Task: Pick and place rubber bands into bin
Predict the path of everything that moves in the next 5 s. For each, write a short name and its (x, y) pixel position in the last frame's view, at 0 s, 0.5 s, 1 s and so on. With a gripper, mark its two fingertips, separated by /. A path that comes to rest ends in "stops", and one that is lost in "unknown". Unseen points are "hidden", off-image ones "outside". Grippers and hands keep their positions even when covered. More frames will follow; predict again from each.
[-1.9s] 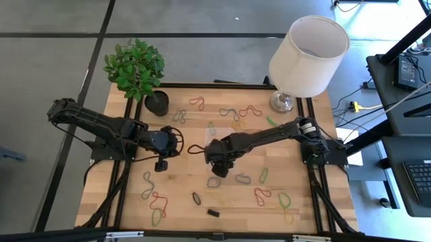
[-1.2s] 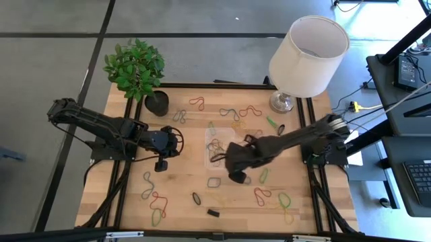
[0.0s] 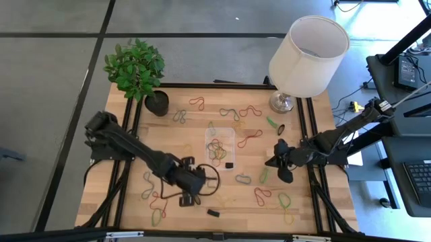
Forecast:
red rubber band: (159, 204) (159, 204) hidden hidden hidden hidden hidden hidden (222, 142) hidden hidden
robot's left gripper: (197, 185)/(197, 186) (177, 199)/(177, 200) (169, 201)/(173, 203) (164, 205)/(169, 207) (166, 206)/(166, 206) (177, 196)/(177, 196) (203, 159)/(203, 159) (215, 133)/(215, 133) (219, 142)/(219, 142) (219, 144)/(219, 148) (219, 138)/(220, 143)
robot's right gripper: (265, 165)/(265, 165) (266, 165)/(266, 165) (266, 165)/(266, 165) (266, 165)/(266, 165) (266, 165)/(266, 165) (265, 165)/(265, 165) (265, 165)/(265, 165) (263, 160)/(263, 160) (261, 156)/(262, 156) stops

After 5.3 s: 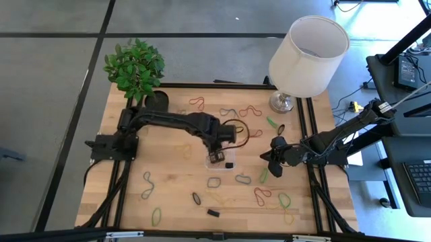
robot's left gripper: (215, 145)/(216, 146) (197, 165)/(197, 165) (201, 184)/(201, 184) (181, 181)/(181, 181) (170, 172)/(170, 172) (165, 169)/(165, 169) (162, 168)/(162, 168) (162, 168)/(162, 168) (161, 167)/(161, 167) (162, 164)/(162, 165) (165, 165)/(165, 165)
robot's right gripper: (260, 158)/(260, 157) (260, 158)/(260, 157) (260, 158)/(260, 157) (257, 162)/(257, 162) (269, 171)/(272, 170) (265, 174)/(269, 173) (262, 169)/(262, 169) (235, 140)/(235, 140) (226, 142)/(226, 141) (228, 143)/(231, 141) (234, 145)/(238, 141)

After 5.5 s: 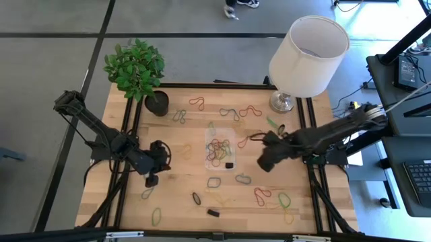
blue-gray rubber band: (147, 186) (147, 186) (147, 186) (147, 186) (147, 186) hidden hidden hidden hidden hidden (217, 148)
robot's left gripper: (171, 169)/(171, 169) (176, 165)/(176, 165) (167, 167)/(167, 167) (150, 186)/(153, 187) (151, 189)/(157, 190) (156, 190)/(156, 190) (194, 173)/(194, 173) (220, 141)/(220, 141) (219, 144)/(219, 144) (216, 143)/(216, 145) (218, 139)/(219, 143)

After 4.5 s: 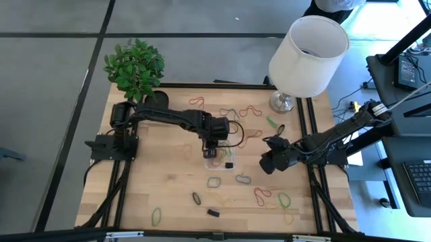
robot's left gripper: (216, 143)/(216, 145) (218, 139)/(219, 143) (203, 142)/(203, 142) (186, 154)/(186, 154) (174, 161)/(174, 161) (182, 155)/(182, 155) (185, 150)/(185, 150) stops
robot's right gripper: (262, 157)/(262, 156) (262, 157)/(262, 156) (262, 157)/(262, 156) (258, 161)/(258, 161) (281, 180)/(282, 180) (290, 192)/(292, 190) (288, 193)/(291, 190) (285, 195)/(288, 192) (287, 197)/(288, 196) (261, 176)/(261, 176) (220, 146)/(220, 146)

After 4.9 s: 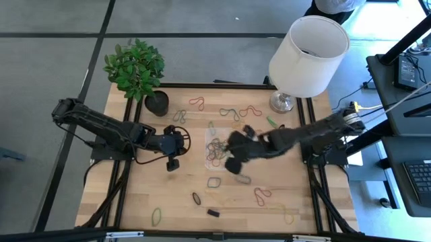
robot's left gripper: (187, 151)/(187, 151) (187, 151)/(187, 151) (187, 150)/(187, 151) (190, 158)/(190, 158) (198, 178)/(198, 178) (201, 192)/(199, 197) (199, 193)/(197, 199) (196, 198)/(196, 199) (208, 164)/(208, 164) (219, 141)/(219, 141) (218, 137)/(218, 140)
robot's right gripper: (226, 147)/(226, 147) (222, 154)/(222, 154) (221, 160)/(224, 154) (242, 156)/(243, 153) (266, 164)/(267, 163) (267, 165)/(268, 163) (267, 165)/(268, 163) (267, 165)/(268, 163) (266, 164)/(267, 162) (264, 159)/(264, 158) (263, 158)/(264, 157)

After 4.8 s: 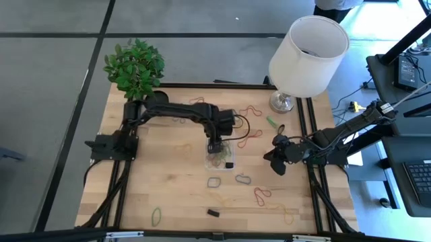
red rubber band: (250, 138) (250, 138) (250, 138) (250, 138) (250, 138) (250, 136) (249, 127) (229, 136) (219, 146) (217, 151) (217, 152)
robot's left gripper: (219, 142)/(219, 144) (208, 129)/(209, 131) (189, 143)/(189, 143) (178, 144)/(178, 144) (178, 138)/(178, 138) (178, 133)/(178, 133) stops
robot's right gripper: (264, 158)/(264, 157) (263, 158)/(264, 157) (257, 152)/(258, 148) (248, 145)/(250, 138) (250, 142)/(249, 136) (251, 138)/(251, 138) (250, 132)/(250, 132) (224, 135)/(224, 135) (218, 150)/(219, 149) (220, 153)/(221, 147) (222, 146)/(223, 141)

